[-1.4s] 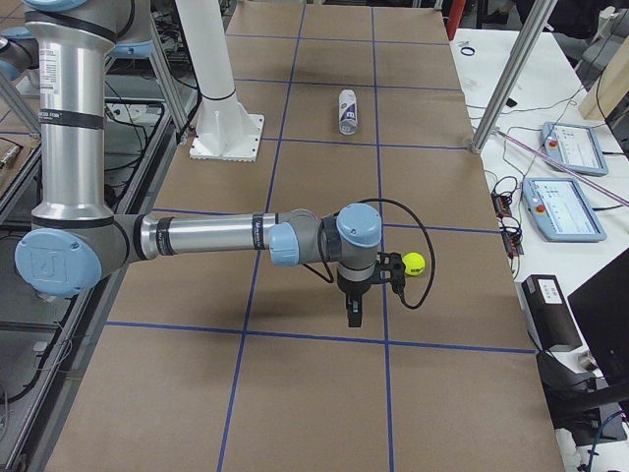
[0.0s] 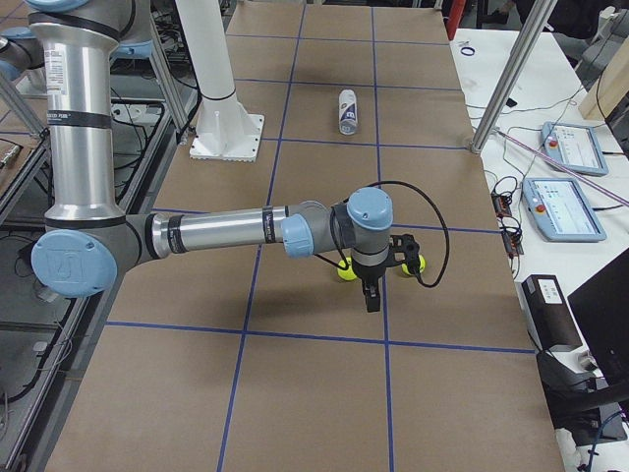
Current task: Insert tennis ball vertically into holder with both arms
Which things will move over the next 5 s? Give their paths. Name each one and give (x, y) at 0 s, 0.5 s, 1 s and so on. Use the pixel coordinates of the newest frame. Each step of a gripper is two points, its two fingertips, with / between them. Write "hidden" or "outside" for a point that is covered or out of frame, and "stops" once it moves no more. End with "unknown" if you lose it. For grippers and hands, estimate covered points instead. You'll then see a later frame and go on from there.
robot's left gripper: outside outside (407, 26)/(394, 36) (393, 72)/(375, 80) (379, 93)/(358, 97) (371, 109)/(349, 111) (365, 117)/(344, 118) (361, 122)/(341, 123) stops
robot's right gripper: (366, 276)/(371, 308) (369, 272)/(376, 304) (372, 268)/(380, 299) (375, 264)/(383, 295) stops

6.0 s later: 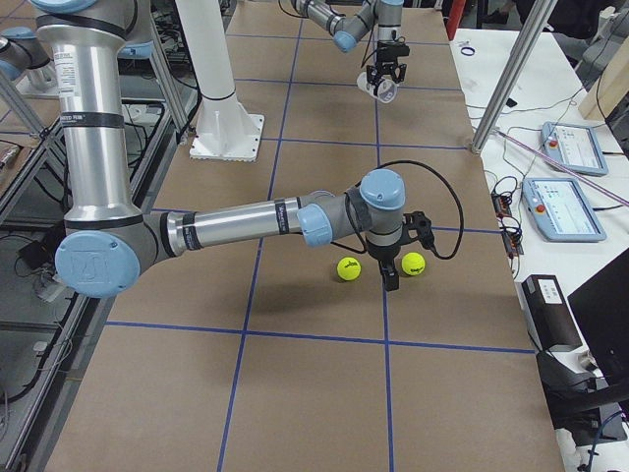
clear tennis ball can: (376, 87) (384, 84) (378, 94) (370, 105) (370, 109) (371, 111) stops
robot's left gripper: (392, 95)/(376, 96) (402, 86)/(385, 88) (402, 88)/(384, 91) (387, 90)/(369, 95) (386, 93)/(369, 98) (387, 97)/(371, 102) stops
robot's right gripper: (380, 257)/(389, 287) (382, 254)/(392, 284) (386, 247)/(396, 276) (390, 242)/(400, 271) (395, 233)/(405, 262) (391, 227)/(397, 255) (383, 232)/(387, 257) (367, 243)/(370, 269) (357, 251)/(360, 276) (352, 254)/(354, 278) (348, 261)/(350, 282)

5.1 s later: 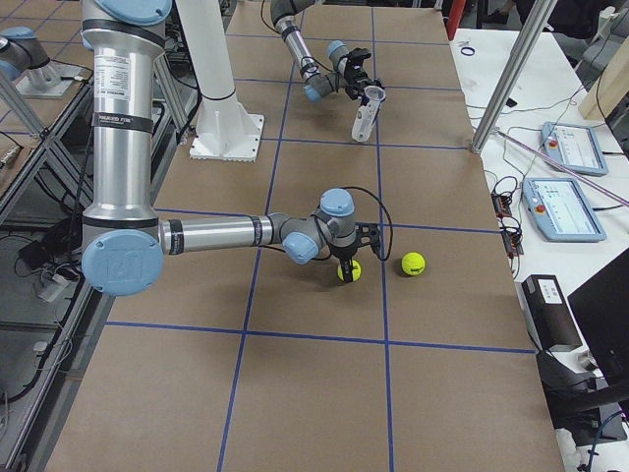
yellow tennis ball: (349, 270) (361, 252) (374, 217) (387, 171) (392, 133) (381, 107) (371, 85) (367, 88) (364, 99) (362, 114) (360, 129)
robot's left gripper: (384, 100)/(368, 105) (382, 99)/(366, 104) (378, 102)/(361, 108) stops
robot's right gripper: (348, 261)/(350, 281) (355, 247)/(357, 264) (377, 217)/(380, 235) (392, 168)/(394, 185) (393, 118)/(392, 134) (381, 82)/(379, 97) (370, 80)/(368, 93) (365, 83)/(363, 95) (364, 79)/(361, 95) (366, 82)/(364, 99) (398, 119)/(403, 137)

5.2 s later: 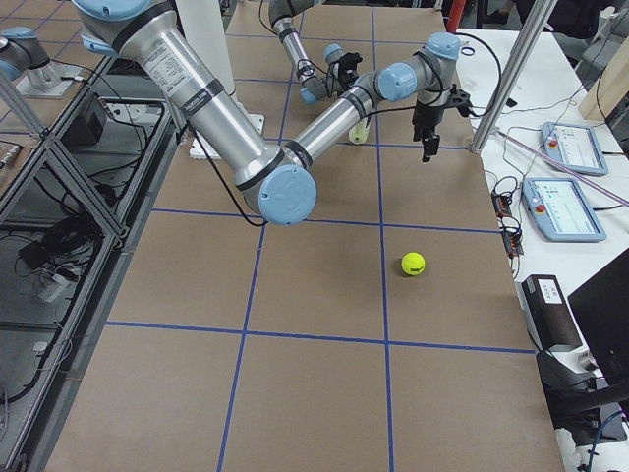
robot's left gripper: (375, 104)/(358, 110) (376, 104)/(358, 109) (376, 103)/(359, 109) (376, 103)/(358, 109) (376, 103)/(358, 109) (377, 102)/(357, 109) (378, 100)/(357, 107) (377, 94)/(356, 100) (381, 87)/(360, 93) (389, 76)/(369, 82) (396, 71)/(376, 77)
robot's right gripper: (417, 143)/(425, 162) (450, 208)/(464, 231) (449, 233)/(460, 258) (421, 243)/(431, 266) (412, 252)/(422, 273) (411, 252)/(420, 274) (411, 251)/(421, 273) (411, 249)/(420, 271) (410, 250)/(420, 272) (406, 255)/(415, 275) (407, 253)/(415, 268)

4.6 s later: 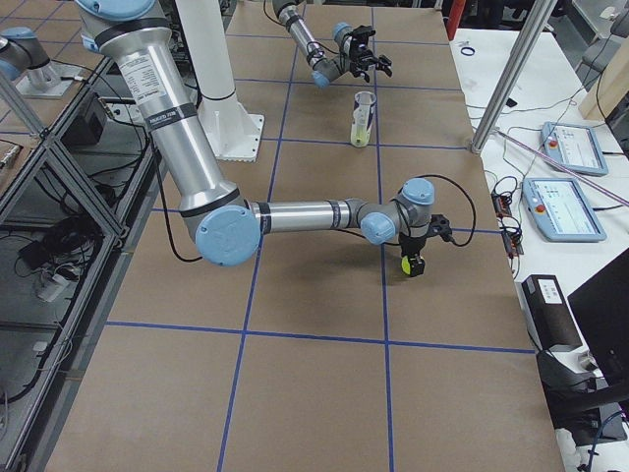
yellow tennis ball: (413, 264) (418, 247) (414, 210) (404, 157) (394, 118) (381, 103) (369, 89) (365, 100) (363, 117) (362, 124) (362, 124)
robot's left gripper: (391, 75)/(370, 81) (399, 70)/(380, 76) (403, 65)/(385, 71) stops
robot's right gripper: (405, 257)/(414, 276) (409, 248)/(416, 263) (413, 215)/(418, 230) (403, 156)/(405, 171) (389, 106)/(388, 120) (373, 86)/(371, 98) (364, 85)/(362, 95) (362, 86)/(361, 96) (362, 82)/(360, 96) (364, 83)/(362, 97) (389, 97)/(390, 113)

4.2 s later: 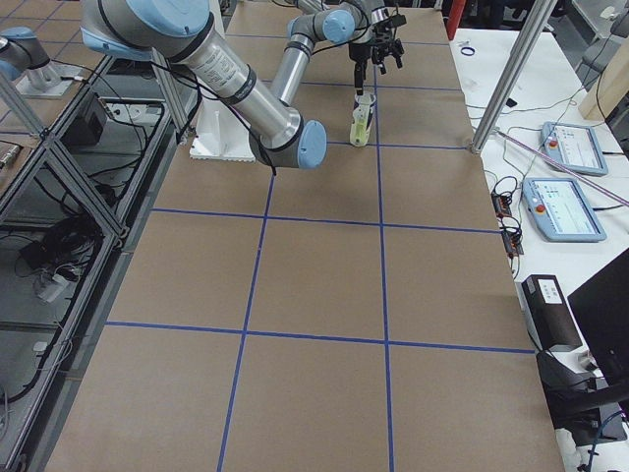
robot's left gripper: (400, 68)/(385, 74) (399, 67)/(385, 73) (404, 59)/(395, 66) (412, 29)/(404, 40) (402, 0)/(398, 11) outside outside outside outside stops
robot's right gripper: (362, 82)/(360, 96) (371, 86)/(371, 101) (403, 117)/(406, 134) (431, 170)/(438, 192) (434, 221)/(442, 247) (422, 258)/(427, 288) (397, 284)/(401, 316) (389, 283)/(393, 316) (388, 284)/(391, 317) (384, 289)/(386, 322) (378, 294)/(380, 327)

